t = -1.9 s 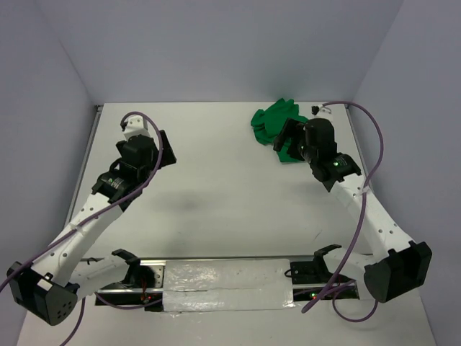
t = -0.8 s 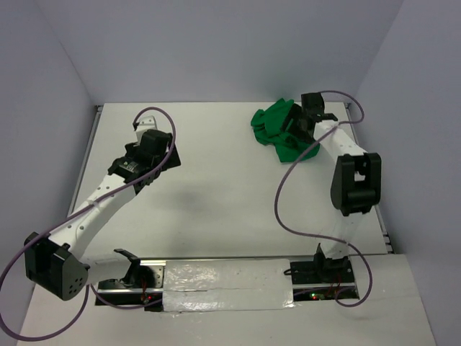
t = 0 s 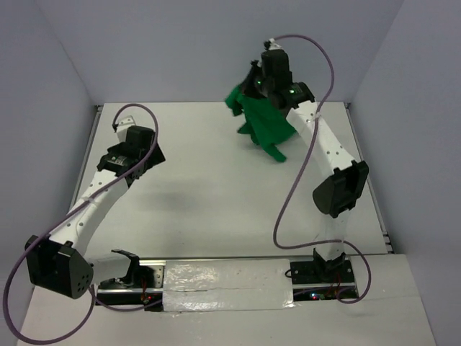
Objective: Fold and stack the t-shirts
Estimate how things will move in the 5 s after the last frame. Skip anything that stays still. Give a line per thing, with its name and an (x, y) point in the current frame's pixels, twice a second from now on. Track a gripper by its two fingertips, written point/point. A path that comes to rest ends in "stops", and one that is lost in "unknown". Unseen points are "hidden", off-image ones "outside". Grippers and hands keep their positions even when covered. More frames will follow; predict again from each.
green t-shirt: (261, 120) (194, 124) (256, 194) (258, 196) (258, 196) (261, 193) (267, 184) (272, 179) (265, 135) (249, 131) (248, 128)
robot's left gripper: (132, 166)/(155, 153) (92, 162)/(112, 140) (141, 170)/(161, 156) (213, 211)/(231, 209) (203, 232)/(219, 225) (183, 213)/(198, 201) (186, 199)/(202, 187) (209, 196)/(224, 187) (224, 183)/(237, 175) (243, 190)/(258, 190) (237, 203)/(254, 209)
robot's right gripper: (242, 87)/(242, 87) (259, 71)/(259, 71) (260, 145)/(280, 154) (258, 177)/(279, 180) (232, 216)/(254, 210) (235, 217)/(235, 217) (278, 152)/(278, 152) (278, 137)/(278, 137) (265, 65)/(265, 65) (252, 43)/(252, 43) (253, 48)/(253, 48)

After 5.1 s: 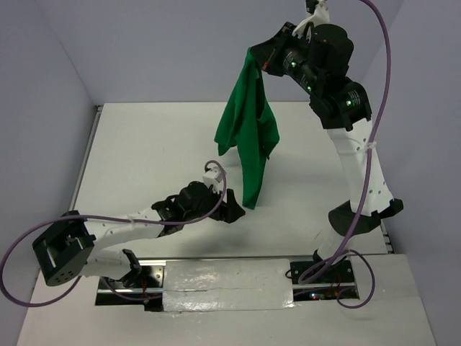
green t-shirt: (249, 126) (251, 130) (247, 128) (244, 132) (224, 148) (230, 172) (230, 172) (230, 172) (229, 172) (222, 173) (221, 180)
robot's left gripper: (232, 205)/(249, 211) (232, 197)/(254, 199) (245, 188)/(246, 188) (206, 160)/(206, 160) (163, 124)/(163, 124) (169, 188)/(189, 178) (159, 206)/(172, 192) (176, 189)/(180, 183) (175, 187)/(175, 187) (164, 189)/(164, 189) (158, 186)/(159, 185)
robot's right gripper: (254, 48)/(254, 48) (251, 52)/(251, 52) (254, 53)/(254, 53) (269, 56)/(269, 56) (288, 113)/(288, 113) (288, 163)/(304, 174) (228, 171)/(247, 171) (220, 177)/(237, 176) (233, 175)/(233, 175) (262, 164)/(262, 164) (272, 211)/(288, 216)

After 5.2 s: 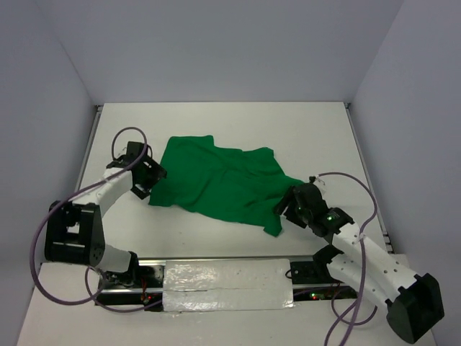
green t-shirt: (223, 184) (223, 184) (232, 176) (244, 153) (247, 140) (247, 178) (227, 201) (220, 175) (218, 169) (218, 161) (236, 149)
robot's left gripper: (150, 191)/(164, 174) (151, 207)/(166, 188) (164, 185)/(164, 185) (147, 123)/(147, 123) (110, 95)/(110, 95) (124, 111)/(124, 111) (155, 152)/(155, 152) (146, 132)/(146, 132) (146, 134)/(147, 134) (139, 129)/(139, 129) (118, 75)/(118, 75)
robot's right gripper: (274, 208)/(289, 216) (263, 219)/(277, 229) (274, 221)/(274, 221) (308, 119)/(308, 119) (385, 99)/(385, 99) (367, 96)/(367, 96) (270, 122)/(270, 122) (260, 97)/(260, 97) (263, 115)/(263, 115) (275, 111)/(275, 111) (356, 102)/(356, 102)

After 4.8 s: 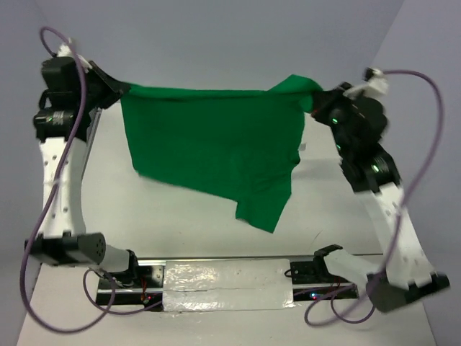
green t-shirt: (220, 145) (263, 157) (237, 177) (216, 183) (207, 179) (207, 184) stops
robot's left gripper: (124, 85)/(124, 85) (114, 89)/(114, 89) (146, 118)/(146, 118) (134, 147)/(134, 147) (127, 143)/(127, 143) (128, 152)/(128, 152) (129, 161)/(129, 161) (116, 162)/(131, 144) (124, 158)/(138, 144) (126, 184)/(134, 174) (129, 177)/(135, 169)
robot's right gripper: (317, 93)/(317, 93) (400, 118)/(400, 118) (327, 104)/(327, 104) (256, 111)/(256, 111) (248, 120)/(248, 120) (260, 133)/(260, 133) (263, 160)/(263, 160) (260, 157)/(277, 161) (248, 148)/(260, 150) (248, 159)/(260, 160) (248, 160)/(259, 162)

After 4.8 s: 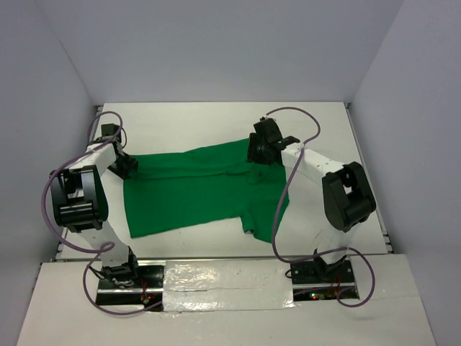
robot's left gripper: (128, 176)/(134, 168) (131, 178)/(136, 170) (132, 176)/(135, 172) (130, 169)/(131, 169) (124, 181)/(138, 162) (126, 178)/(140, 159) (126, 179)/(141, 160) stops
robot's right gripper: (248, 159)/(259, 161) (248, 161)/(259, 162) (247, 161)/(259, 162) (247, 161)/(259, 162) (250, 164)/(262, 166) (253, 173)/(257, 173) (262, 171)/(274, 170) (248, 179)/(258, 179) (246, 177)/(255, 177) (254, 178)/(261, 179) (266, 179)/(266, 179)

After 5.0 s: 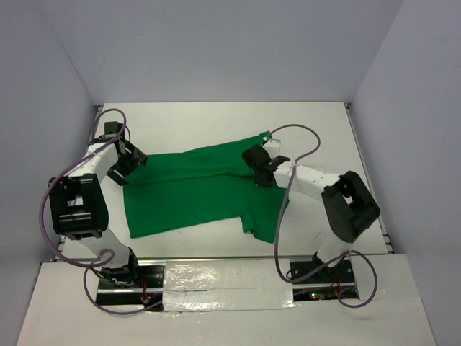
green t-shirt: (207, 187) (207, 187) (207, 187) (208, 187) (208, 187) (208, 173) (206, 158) (205, 156) (205, 156) (205, 156) (208, 160)
robot's left gripper: (127, 181)/(142, 163) (129, 181)/(145, 163) (130, 181)/(145, 163) (135, 185)/(149, 168) (134, 181)/(149, 164) (134, 166)/(148, 150) (133, 150)/(145, 133) (99, 141)/(113, 118) (121, 208)/(132, 189) (128, 191)/(130, 188) (131, 190)/(131, 190)
robot's right gripper: (267, 181)/(267, 181) (263, 188)/(270, 188) (271, 157)/(278, 160) (265, 152)/(277, 154) (269, 153)/(269, 153) (270, 142)/(270, 142) (261, 124)/(272, 129) (278, 108)/(300, 119) (268, 198)/(288, 206) (259, 199)/(268, 204) (266, 203)/(266, 203)

